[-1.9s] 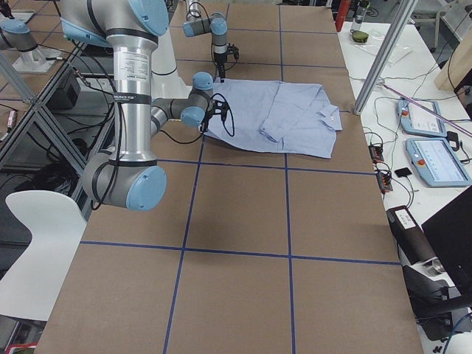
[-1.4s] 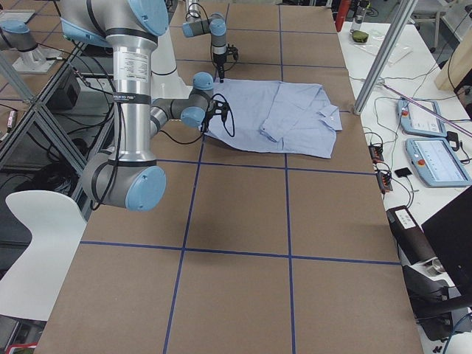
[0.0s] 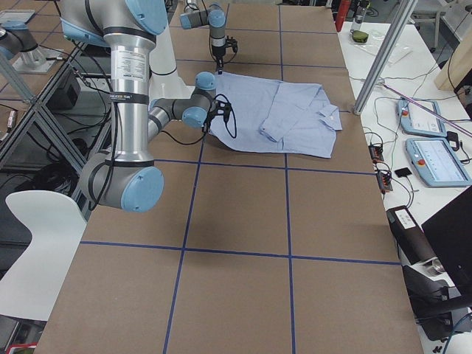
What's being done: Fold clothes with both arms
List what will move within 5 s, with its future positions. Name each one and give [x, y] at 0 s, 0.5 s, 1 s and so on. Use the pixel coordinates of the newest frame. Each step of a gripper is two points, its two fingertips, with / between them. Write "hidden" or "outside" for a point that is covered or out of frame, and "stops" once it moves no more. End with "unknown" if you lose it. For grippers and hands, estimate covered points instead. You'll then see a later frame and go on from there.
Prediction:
light blue shirt: [273, 117] [268, 114] [265, 113] [265, 113] [264, 113] [264, 114] [265, 114] [265, 114] [265, 114] [263, 113] [258, 111]
robot's left gripper: [220, 74]/[220, 74] [218, 65]/[218, 65] [217, 62]/[217, 62] [217, 63]/[217, 63] [217, 63]/[217, 63] [219, 64]/[219, 64] [219, 64]/[219, 64] [220, 64]/[220, 64] [219, 64]/[219, 64] [215, 61]/[215, 61] [212, 56]/[212, 56]
robot's right gripper: [208, 131]/[208, 131] [205, 119]/[205, 119] [204, 113]/[204, 113] [205, 116]/[205, 116] [207, 119]/[207, 119] [207, 121]/[207, 122] [208, 124]/[208, 124] [210, 125]/[209, 126] [210, 123]/[210, 124] [207, 117]/[207, 117] [199, 118]/[199, 118]

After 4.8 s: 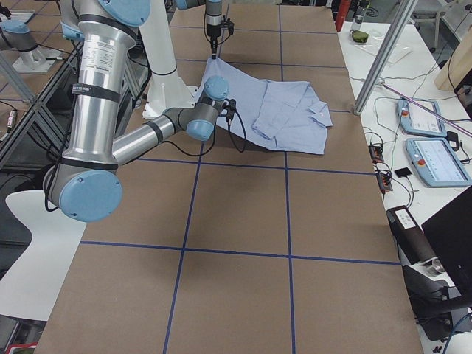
light blue shirt: [260, 111] [255, 111] [250, 111] [252, 111] [255, 112] [259, 113] [263, 114] [267, 114] [272, 114] [273, 115] [275, 115]
robot's left gripper: [214, 59]/[214, 59] [209, 54]/[209, 54] [204, 49]/[204, 49] [203, 50]/[203, 50] [207, 54]/[207, 54] [218, 51]/[218, 52] [231, 50]/[231, 50] [246, 53]/[246, 53] [262, 58]/[262, 58] [276, 63]/[276, 63] [285, 68]/[285, 68]
robot's right gripper: [202, 117]/[202, 118] [197, 116]/[196, 117] [193, 113]/[193, 114] [197, 115]/[197, 115] [213, 115]/[213, 115] [226, 114]/[226, 114] [240, 114]/[240, 115] [258, 116]/[258, 116] [274, 120]/[274, 121] [285, 127]/[285, 127] [294, 134]/[294, 135]

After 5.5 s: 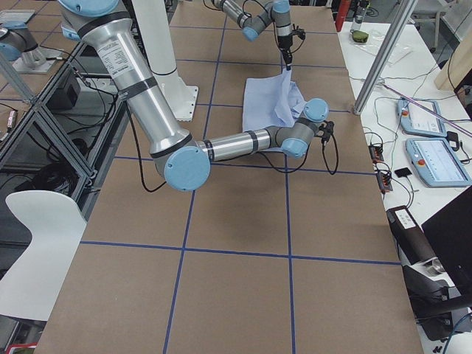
robot's left gripper: [289, 70]/[289, 70] [289, 70]/[289, 70] [288, 69]/[289, 69] [287, 67]/[289, 70] [287, 62]/[291, 67] [286, 59]/[290, 64] stops
robot's right gripper: [298, 136]/[298, 136] [299, 135]/[299, 136] [298, 133]/[298, 134] [299, 131]/[297, 137] [295, 128]/[289, 146] [270, 131]/[265, 148] [258, 135]/[254, 152] [257, 138]/[252, 154] [255, 140]/[252, 153] [253, 144]/[253, 146] [248, 142]/[248, 142]

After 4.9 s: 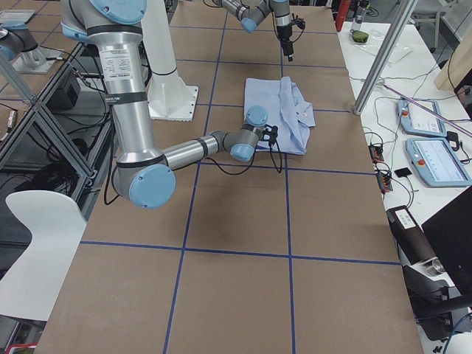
light blue shirt: [277, 116] [262, 122] [246, 128] [240, 131] [233, 135] [229, 137] stops
robot's left gripper: [286, 57]/[290, 62] [286, 57]/[290, 62] [286, 56]/[290, 62] [286, 56]/[290, 61] [277, 56]/[280, 61] [246, 75]/[250, 80] [230, 84]/[236, 90] [230, 86]/[236, 93] [230, 88]/[236, 94] stops
robot's right gripper: [249, 143]/[249, 143] [228, 137]/[228, 137] [197, 131]/[197, 131] [176, 132]/[175, 133] [196, 122]/[193, 135] [230, 109]/[226, 129] [237, 106]/[233, 126] stops

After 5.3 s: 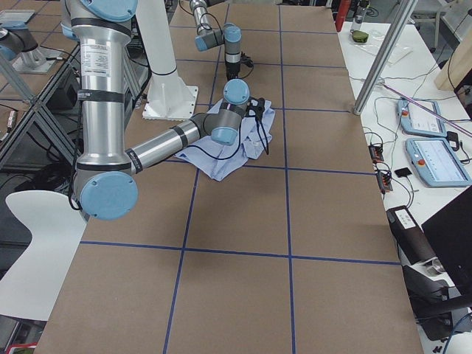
light blue shirt: [229, 137] [229, 137] [240, 131] [253, 123] [266, 119] [272, 117] stops
robot's left gripper: [232, 92]/[234, 94] [234, 91]/[234, 91] [254, 87]/[254, 87] [287, 88]/[288, 88] [309, 86]/[309, 86] [317, 86]/[317, 86] [317, 86]/[320, 87] [309, 80]/[315, 83] [297, 72]/[303, 74] [285, 62]/[290, 65] [282, 61]/[286, 64]
robot's right gripper: [239, 106]/[235, 126] [239, 107]/[235, 127] [240, 108]/[237, 128] [241, 108]/[238, 128] [242, 108]/[239, 128] [244, 108]/[240, 128] [245, 108]/[241, 128] [247, 106]/[244, 126] [254, 103]/[251, 121] [259, 101]/[260, 114] [268, 105]/[271, 115]

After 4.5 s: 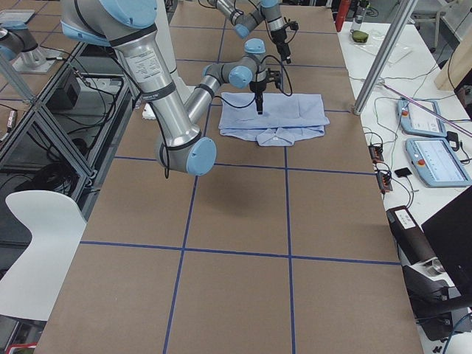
robot's right gripper: [259, 101]/[260, 114] [268, 105]/[271, 115] [269, 110]/[273, 117] [268, 113]/[273, 119] [268, 117]/[273, 122] [268, 120]/[274, 125] [272, 124]/[278, 130] [277, 133]/[284, 139] [278, 142]/[287, 149] [282, 136]/[290, 144] [292, 127]/[301, 136]

